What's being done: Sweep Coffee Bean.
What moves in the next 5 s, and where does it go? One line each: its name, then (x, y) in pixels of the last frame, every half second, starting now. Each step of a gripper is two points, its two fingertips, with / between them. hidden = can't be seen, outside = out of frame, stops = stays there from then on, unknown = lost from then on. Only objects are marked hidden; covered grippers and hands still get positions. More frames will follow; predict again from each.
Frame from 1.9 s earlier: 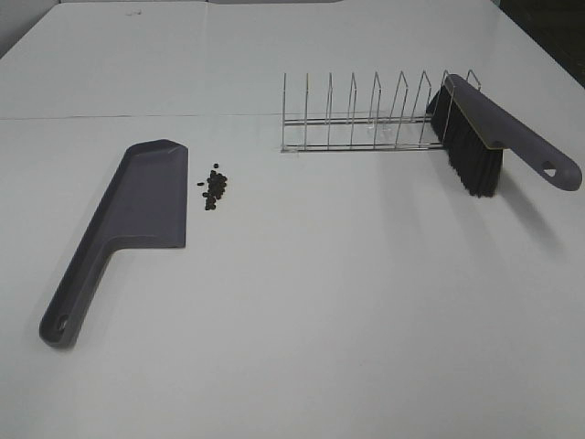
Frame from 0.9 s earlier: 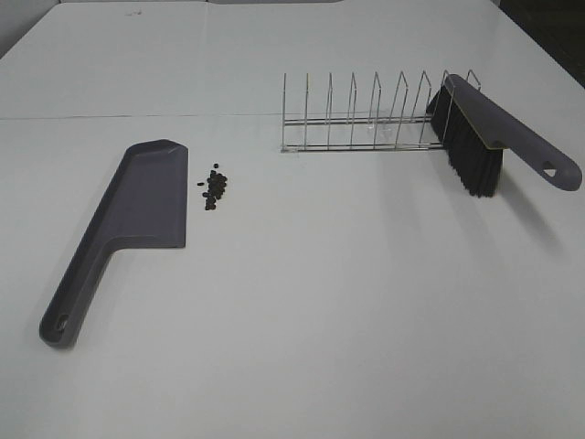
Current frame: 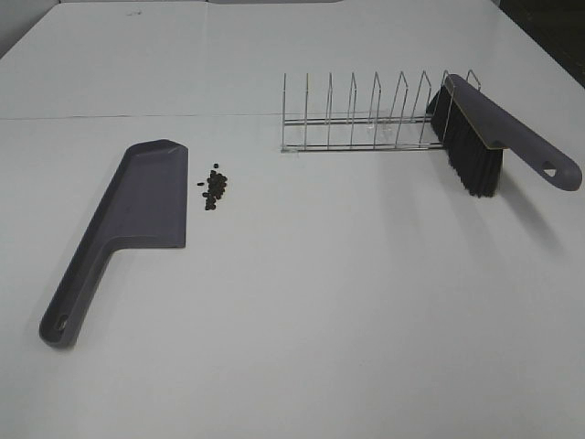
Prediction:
left gripper: outside outside outside outside outside outside outside outside (0, 212)/(38, 206) (14, 251)/(75, 245) (28, 273)/(92, 268)

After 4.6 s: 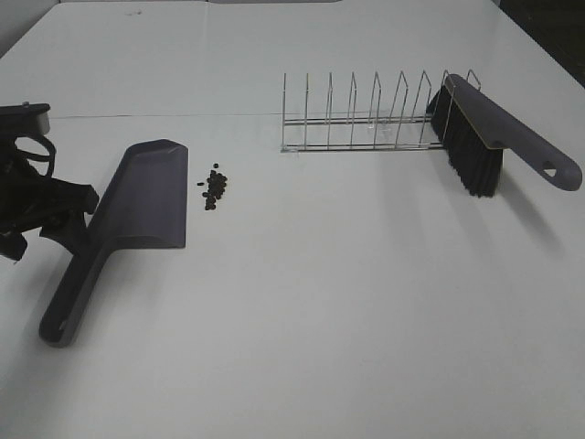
gray dustpan: (123, 226) (123, 226) (123, 225) (117, 217) (110, 210) (120, 209) (119, 212) stops
left gripper: (17, 260)/(83, 254) (31, 276)/(94, 272) (43, 289)/(102, 286) (47, 278)/(95, 278) (50, 268)/(87, 269) (57, 267)/(94, 269) (55, 268)/(93, 270) stops
right gripper: outside outside outside outside outside outside (579, 102)/(583, 94) (533, 99)/(559, 91) (481, 96)/(530, 88) (465, 121)/(512, 111) (465, 125)/(503, 113)

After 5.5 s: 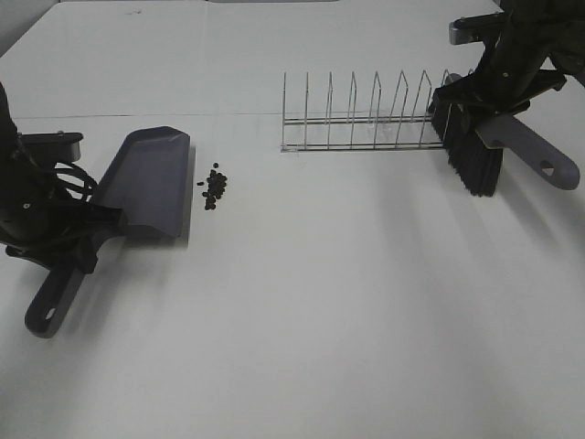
gray dustpan: (118, 215) (118, 216) (115, 223) (115, 229) (118, 234) stops
gray brush with black bristles: (494, 135) (512, 89) (535, 75) (521, 89) (435, 156) (348, 211) (300, 198) (256, 183) (243, 188) (239, 197) (235, 207)
dark coffee beans: (214, 187) (214, 187) (214, 187) (214, 187) (214, 187) (214, 187) (185, 200) (154, 214) (148, 217) stops
left gripper: (53, 270)/(91, 273) (52, 271)/(91, 273) (47, 276)/(84, 280) (45, 282)/(81, 287) (50, 290)/(86, 294) (55, 295)/(90, 300) stops
right gripper: (467, 134)/(501, 122) (483, 85)/(521, 73) (508, 72)/(549, 57) (495, 85)/(536, 69) (402, 149)/(438, 134) (310, 204)/(343, 189) (264, 191)/(297, 177) (220, 176)/(254, 162) (205, 182)/(239, 168) (198, 194)/(231, 179) (190, 206)/(224, 190)

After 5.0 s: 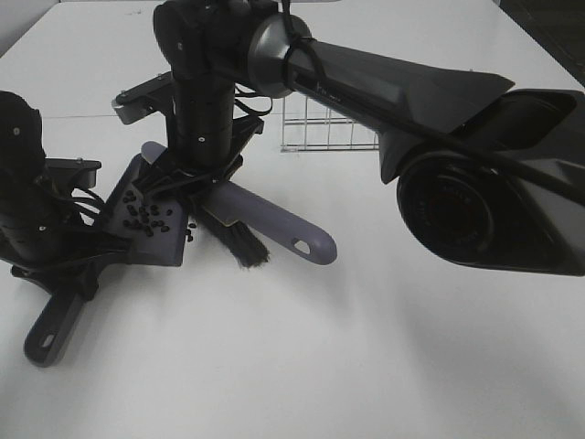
gray brush with black bristles: (235, 207) (256, 155) (324, 99) (471, 43) (454, 98) (321, 164) (271, 194) (203, 197) (238, 99) (415, 67) (473, 85)
right gripper: (190, 206)/(224, 190) (215, 155)/(246, 139) (294, 97)/(329, 82) (438, 42)/(477, 26) (418, 94)/(457, 77) (290, 158)/(327, 142) (243, 188)/(276, 174) (172, 187)/(207, 174) (203, 86)/(241, 72) (379, 60)/(418, 45) (440, 80)/(479, 65)

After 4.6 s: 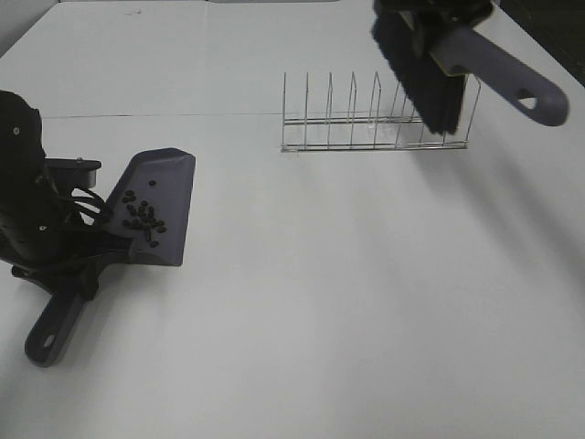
gray dustpan: (121, 238) (121, 238) (121, 238) (121, 238) (121, 238) (121, 238) (123, 236) (165, 221) (185, 223) (190, 223) (190, 223)
gray brush with black bristles: (454, 63) (478, 91) (501, 119) (522, 145) (503, 147) (488, 134) (479, 134) stops
dark coffee beans: (144, 217) (144, 217) (144, 217) (144, 217) (144, 217) (144, 217) (145, 215) (183, 199) (198, 203) stops
left gripper: (55, 295)/(90, 300) (55, 295)/(91, 300) (55, 295)/(91, 300) (55, 295)/(91, 300) (55, 295)/(91, 300) (55, 295)/(91, 300) (58, 294)/(95, 298) (104, 282)/(140, 284) (126, 275)/(170, 274) (109, 229)/(170, 225) (0, 186)/(72, 196)
right gripper: (419, 58)/(458, 42) (445, 86)/(484, 71) (472, 114)/(511, 99) (496, 141)/(534, 126) (475, 141)/(510, 128) (466, 128)/(501, 116) (453, 107)/(519, 105) (452, 89)/(522, 85) (455, 81)/(530, 78) (466, 75)/(546, 72) (493, 96)/(562, 95)

